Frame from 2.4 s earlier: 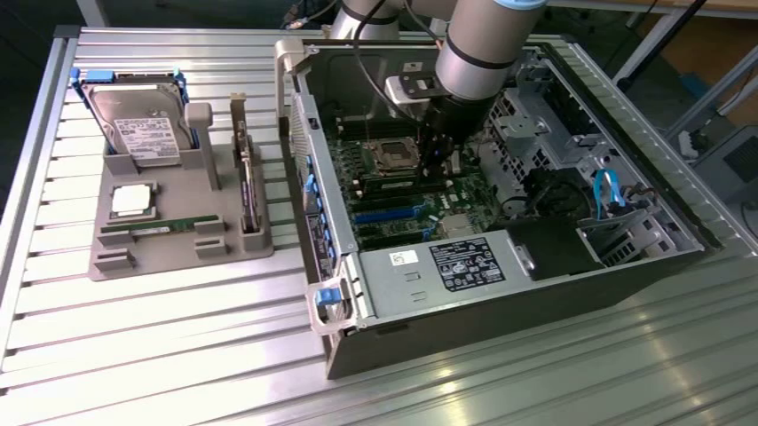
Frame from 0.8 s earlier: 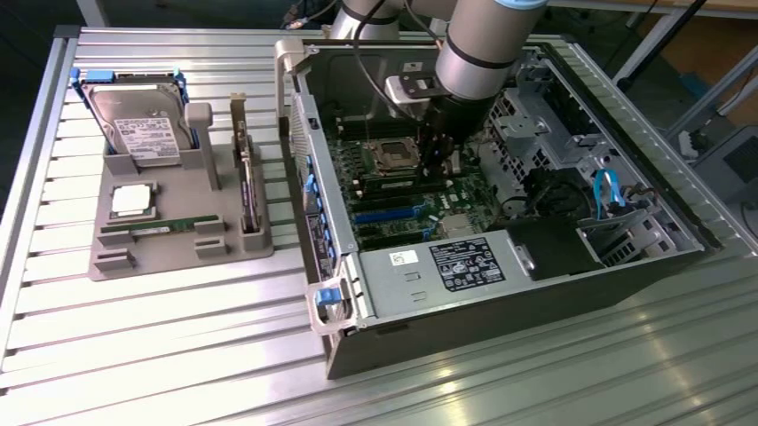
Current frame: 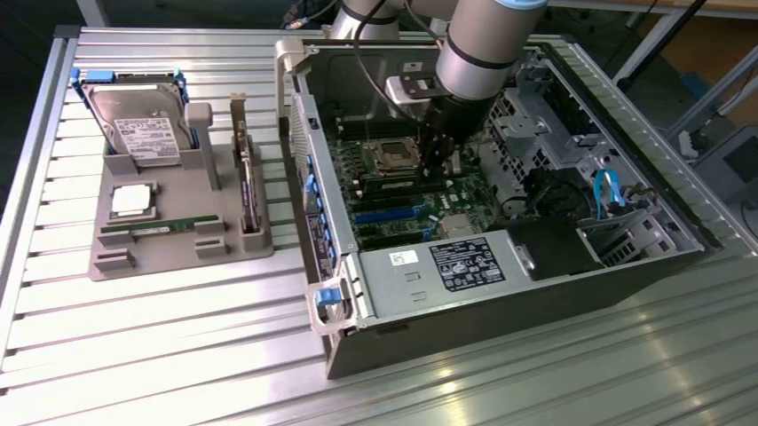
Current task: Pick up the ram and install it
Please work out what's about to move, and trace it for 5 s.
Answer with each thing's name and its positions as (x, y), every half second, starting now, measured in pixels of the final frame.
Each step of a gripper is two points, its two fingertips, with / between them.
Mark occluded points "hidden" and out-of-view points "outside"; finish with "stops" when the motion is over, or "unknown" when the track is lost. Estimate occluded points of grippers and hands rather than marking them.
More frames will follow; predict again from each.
gripper: (402, 186)/(403, 187) (402, 187)/(403, 188) (402, 187)/(402, 188) (401, 189)/(402, 190) (401, 190)/(402, 191) (400, 188)/(402, 193) (401, 186)/(403, 192) (404, 178)/(406, 184) (408, 169)/(410, 175) (412, 160)/(414, 165) (416, 151)/(418, 156)

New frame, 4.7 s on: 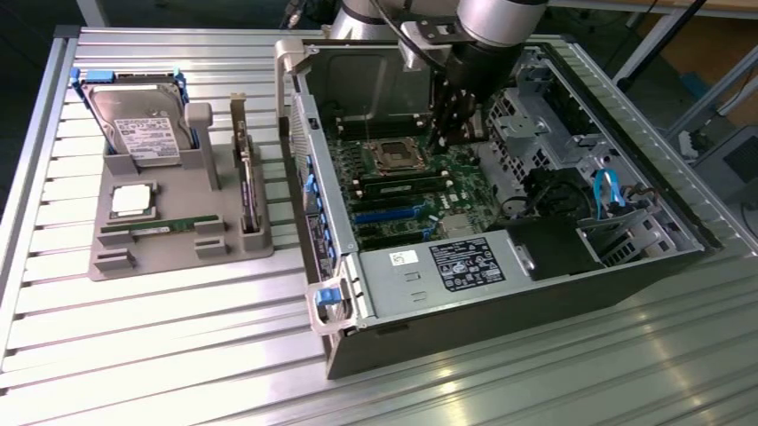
gripper: (413, 156)/(415, 162) (417, 147)/(419, 153) (419, 141)/(421, 147) (419, 141)/(421, 147) (419, 141)/(421, 147) (420, 144)/(420, 144) (425, 144)/(425, 144) (435, 144)/(435, 144) (446, 144)/(446, 144) (449, 144)/(449, 144) (446, 152)/(446, 152)

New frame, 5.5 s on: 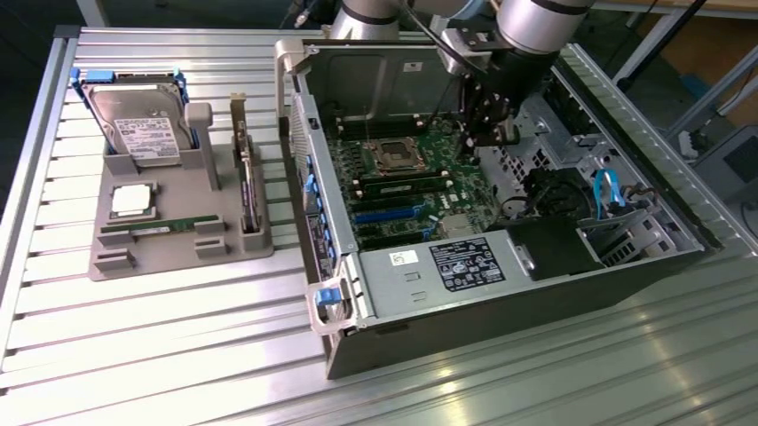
gripper: (442, 160)/(442, 160) (439, 167)/(439, 167) (436, 174)/(436, 174) (433, 180)/(433, 180) stops

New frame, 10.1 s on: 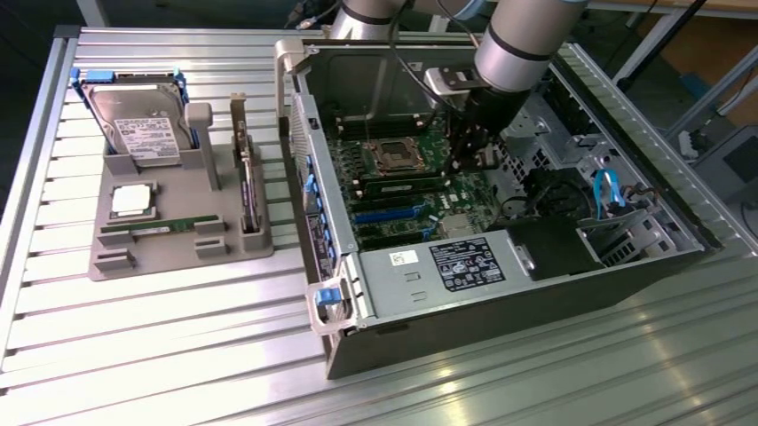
gripper: (430, 180)/(430, 180) (431, 178)/(431, 178) (416, 180)/(416, 180) (401, 181)/(401, 181) (382, 183)/(382, 183) (368, 184)/(369, 184) (362, 185)/(362, 185) stops

